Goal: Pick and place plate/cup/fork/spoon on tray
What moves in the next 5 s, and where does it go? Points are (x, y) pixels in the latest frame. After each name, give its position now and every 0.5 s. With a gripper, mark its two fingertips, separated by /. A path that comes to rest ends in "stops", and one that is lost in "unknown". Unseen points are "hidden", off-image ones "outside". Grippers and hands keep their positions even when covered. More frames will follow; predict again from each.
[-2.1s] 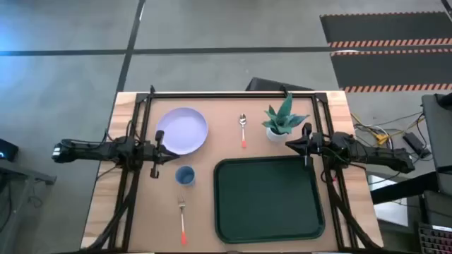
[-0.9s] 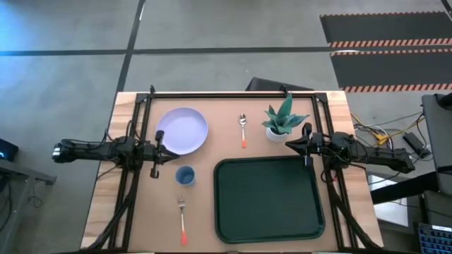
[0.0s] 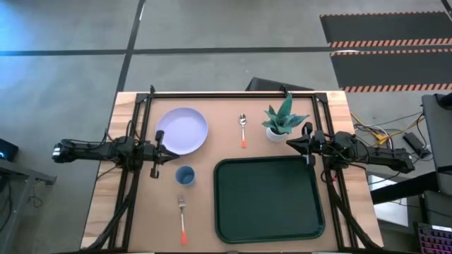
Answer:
robot's left gripper: (179, 157)/(179, 157) (179, 157)/(179, 157) (179, 157)/(179, 157) (179, 156)/(179, 156) (169, 142)/(169, 142) (164, 139)/(164, 139) stops
robot's right gripper: (285, 143)/(285, 143) (285, 143)/(285, 143) (285, 144)/(285, 144) (289, 138)/(289, 138) (293, 127)/(293, 127) (273, 124)/(273, 124) (250, 129)/(250, 129) (236, 134)/(236, 134) (235, 131)/(235, 131) (257, 130)/(257, 130) (250, 140)/(250, 139)

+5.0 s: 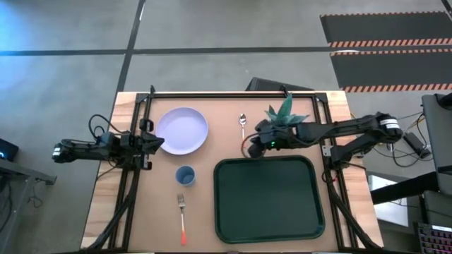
spoon with orange handle: (243, 131) (243, 131) (243, 131) (243, 131) (243, 131) (243, 130) (243, 130) (239, 123) (258, 121) (280, 145) (294, 182)
robot's right gripper: (250, 140)/(250, 139) (240, 139)/(244, 136) (236, 134)/(240, 132) (243, 130)/(248, 128) (241, 130)/(245, 129) (242, 134)/(246, 133) (244, 133)/(244, 133) (235, 122)/(235, 122) (256, 122)/(256, 122) (286, 150)/(286, 150) (297, 187)/(297, 187)

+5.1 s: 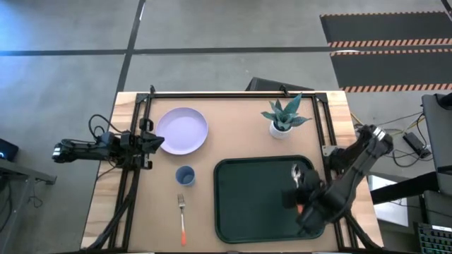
spoon with orange handle: (297, 189) (292, 196) (297, 191) (299, 194) (300, 198) stops
robot's left gripper: (165, 138)/(165, 138) (165, 138)/(165, 138) (165, 138)/(165, 138) (165, 138)/(165, 138) (165, 138)/(165, 138) (165, 138)/(165, 138) (164, 132)/(164, 132) (166, 138)/(166, 138) (168, 127)/(170, 132) (165, 118)/(170, 123) (162, 111)/(167, 113)
robot's right gripper: (297, 196)/(297, 196) (290, 203)/(290, 203) (299, 194)/(299, 194) (301, 203)/(301, 203) (301, 206)/(301, 206) (301, 205)/(305, 205) (284, 177)/(287, 176) (278, 165)/(281, 162) stops

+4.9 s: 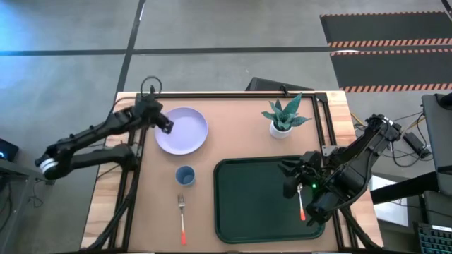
lavender plate: (182, 131) (182, 131) (177, 126) (184, 131) (185, 132) (188, 131) (195, 116) (206, 122) (222, 150) (240, 179) (251, 199)
robot's left gripper: (162, 114)/(167, 116) (166, 112)/(170, 114) (167, 115)/(171, 119) (167, 111)/(171, 114) (168, 115)/(172, 118) (172, 117)/(172, 117) (173, 97)/(173, 97) (184, 101)/(184, 101) (207, 121)/(207, 121) (233, 152)/(233, 152) (250, 170)/(250, 170)

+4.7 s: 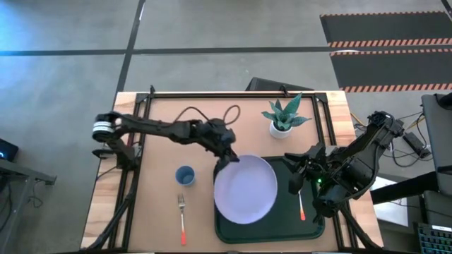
lavender plate: (246, 189) (255, 205) (256, 207) stops
blue cup: (185, 176) (185, 176) (185, 176) (185, 176) (185, 176) (185, 176) (185, 176) (185, 176) (185, 176) (194, 174) (209, 171)
robot's left gripper: (240, 159)/(240, 159) (254, 175)/(254, 175) (253, 180)/(253, 180) (256, 180)/(256, 180) (257, 179)/(257, 181) (261, 170)/(260, 175) (204, 148)/(204, 154) (182, 159)/(182, 165) (187, 165)/(188, 170) (188, 167)/(188, 167) (218, 154)/(218, 154)

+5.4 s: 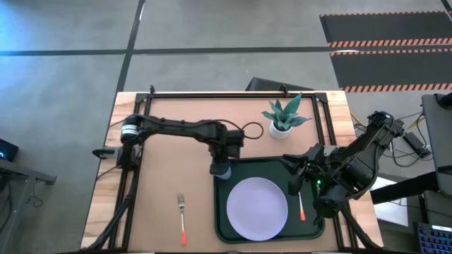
spoon with orange handle: (300, 200) (300, 200) (300, 200) (300, 200) (300, 200) (300, 200) (300, 200) (300, 200) (300, 200) (295, 196) (280, 186)
lavender plate: (257, 209) (257, 209) (257, 209) (257, 209) (257, 209) (257, 209) (257, 209) (257, 209) (257, 209) (252, 204) (237, 192)
blue cup: (221, 169) (225, 170) (226, 171) (226, 171) (227, 172) (230, 173) (230, 173) (230, 173) (229, 173) (227, 169) (221, 157)
dark green tray: (268, 199) (268, 199) (268, 199) (268, 199) (268, 199) (268, 199) (268, 199) (268, 199) (268, 199) (263, 195) (248, 183)
robot's left gripper: (224, 161)/(224, 161) (227, 162)/(227, 162) (229, 163)/(229, 163) (228, 166)/(228, 166) (230, 165)/(230, 167) (234, 149)/(233, 155) (219, 148)/(219, 148) (219, 164)/(219, 164) (222, 166)/(222, 166) (217, 162)/(217, 162) (208, 148)/(208, 148)

